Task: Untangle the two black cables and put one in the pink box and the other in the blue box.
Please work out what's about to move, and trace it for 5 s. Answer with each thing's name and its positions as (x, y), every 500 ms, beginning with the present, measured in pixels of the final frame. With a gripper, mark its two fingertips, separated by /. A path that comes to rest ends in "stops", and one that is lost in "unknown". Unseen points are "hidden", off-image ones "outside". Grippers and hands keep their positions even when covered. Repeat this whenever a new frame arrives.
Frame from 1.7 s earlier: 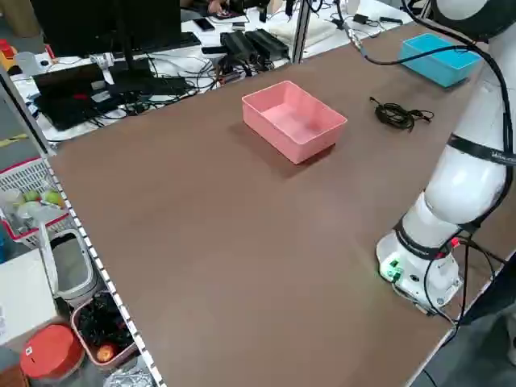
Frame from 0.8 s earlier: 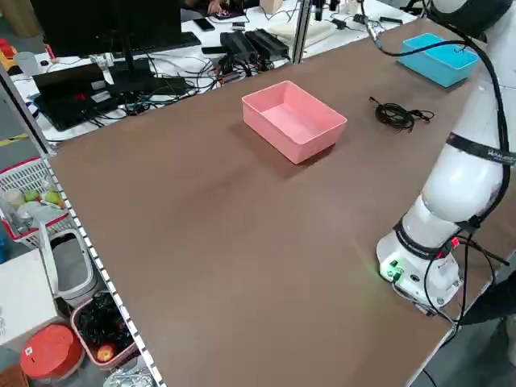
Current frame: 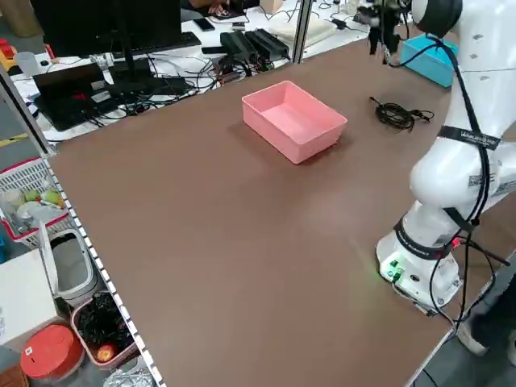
black coiled cable bundle: (400, 115) (400, 115) (400, 115) (400, 115) (399, 114) (395, 110) (390, 106) (392, 94) (395, 82) (398, 69) (399, 65)
black robot gripper: (372, 55)/(393, 55) (372, 72)/(393, 73) (373, 89)/(394, 91) (374, 104)/(395, 107) (376, 108)/(392, 109) (374, 102)/(384, 104) (371, 96)/(376, 98) (372, 85)/(376, 87) (374, 73)/(378, 75) (376, 61)/(380, 62) (377, 57)/(381, 58)

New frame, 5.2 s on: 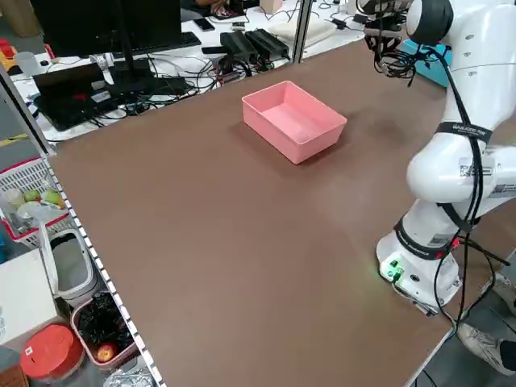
black coiled cable bundle: (399, 64) (399, 64) (399, 64) (399, 63) (399, 63) (396, 63) (381, 66) (354, 80) (325, 95) (300, 109) (294, 116)
black robot gripper: (377, 56)/(381, 57) (377, 56)/(381, 57) (377, 56)/(381, 57) (377, 56)/(381, 57) (377, 56)/(381, 57) (375, 57)/(379, 58) (361, 58)/(365, 59) (336, 69)/(340, 71) (308, 84)/(312, 85) (286, 91)/(291, 93) (290, 69)/(297, 74)

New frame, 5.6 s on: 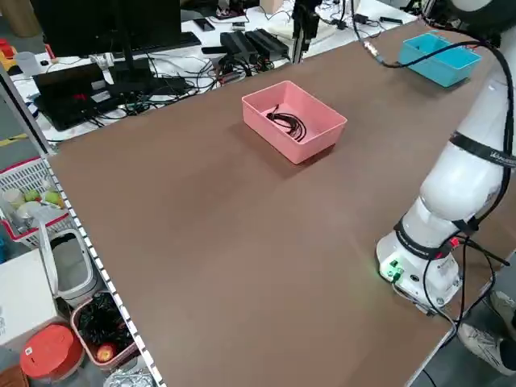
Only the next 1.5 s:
black robot gripper: (294, 42)/(305, 52) (295, 30)/(306, 39) (295, 19)/(306, 26) (296, 10)/(307, 16)

